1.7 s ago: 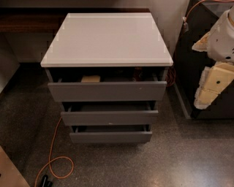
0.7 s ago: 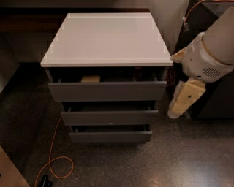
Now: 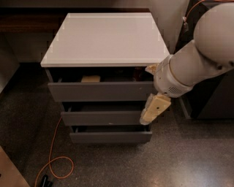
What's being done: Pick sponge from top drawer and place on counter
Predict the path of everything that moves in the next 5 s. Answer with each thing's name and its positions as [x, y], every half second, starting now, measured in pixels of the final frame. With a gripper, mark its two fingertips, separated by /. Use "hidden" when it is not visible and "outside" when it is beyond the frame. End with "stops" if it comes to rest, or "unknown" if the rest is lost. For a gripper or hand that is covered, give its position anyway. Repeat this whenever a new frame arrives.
yellow sponge: [91, 80] [91, 80] [91, 80] [91, 80] [91, 80] [91, 80] [91, 80] [91, 80] [91, 80] [90, 84] [89, 88]
grey drawer: [107, 85] [107, 85] [107, 85] [107, 85] [107, 85] [107, 85] [107, 85] [107, 85] [107, 85] [107, 88] [107, 91]
robot gripper: [144, 123]/[146, 69] [130, 125]/[133, 74] [120, 126]/[123, 79] [114, 125]/[117, 82] [116, 120]/[116, 83] [118, 113]/[120, 79] [119, 106]/[122, 75] [118, 100]/[121, 75] [115, 92]/[116, 81] [115, 95]/[116, 86] [115, 98]/[115, 91]

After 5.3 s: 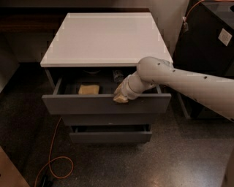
yellow sponge: [89, 91] [88, 94] [88, 95] stops
robot gripper: [114, 100]/[115, 94] [113, 104]/[114, 97] [113, 105]/[114, 99] [113, 105]/[113, 99] [113, 104]/[113, 98] [113, 103]/[113, 98] [119, 104]/[122, 81] [122, 97]/[125, 77] [120, 88]/[120, 83] [115, 89]/[116, 87] [112, 93]/[113, 91]

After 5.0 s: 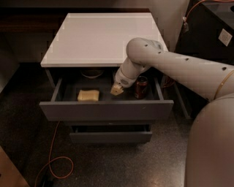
yellow sponge: [88, 96] [88, 97] [88, 99] [88, 102] [87, 106] [87, 110] [86, 112] stops
grey drawer: [107, 96] [107, 98] [107, 98] [106, 100] [106, 103] [106, 106] stops
paper bowl: [92, 71] [92, 72] [92, 73] [92, 75] [91, 78] [91, 80] stops
plastic water bottle: [118, 77] [118, 78] [118, 79] [118, 81] [118, 84] [118, 86] stops
red soda can: [141, 88] [141, 89] [142, 90] [142, 93] [143, 98] [144, 101] [144, 103] stops
robot gripper: [112, 93]/[113, 91] [107, 102]/[107, 99] [106, 103]/[106, 100] [105, 106]/[106, 104] [105, 111]/[105, 108] [105, 115]/[105, 113] [106, 118]/[107, 115] [109, 110]/[110, 108] [104, 108]/[106, 100] [95, 108]/[99, 92] [87, 114]/[92, 92]

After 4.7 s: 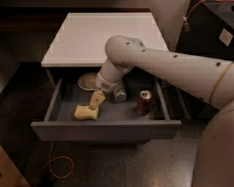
yellow sponge: [86, 112] [86, 112] [86, 112] [86, 112] [86, 112] [86, 112] [86, 113] [86, 114] [87, 114] [91, 113] [99, 106]
robot gripper: [92, 108]/[96, 89] [85, 117]/[90, 93] [82, 118]/[88, 93] [83, 115]/[88, 91] [83, 112]/[88, 89] [77, 118]/[82, 95] [75, 121]/[79, 102] [75, 123]/[78, 108] [76, 122]/[79, 112] [81, 120]/[83, 111] [88, 112]/[90, 103]

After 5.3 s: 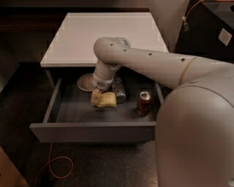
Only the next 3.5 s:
yellow sponge: [105, 100] [113, 87] [121, 73] [126, 61] [128, 56] [128, 53] [127, 52] [125, 52]
robot gripper: [94, 104]/[96, 96] [102, 90]/[103, 83] [111, 75]/[111, 68] [116, 62]/[116, 56] [117, 55]/[118, 49] [117, 52]/[118, 46] [116, 50]/[117, 45] [114, 52]/[117, 42]

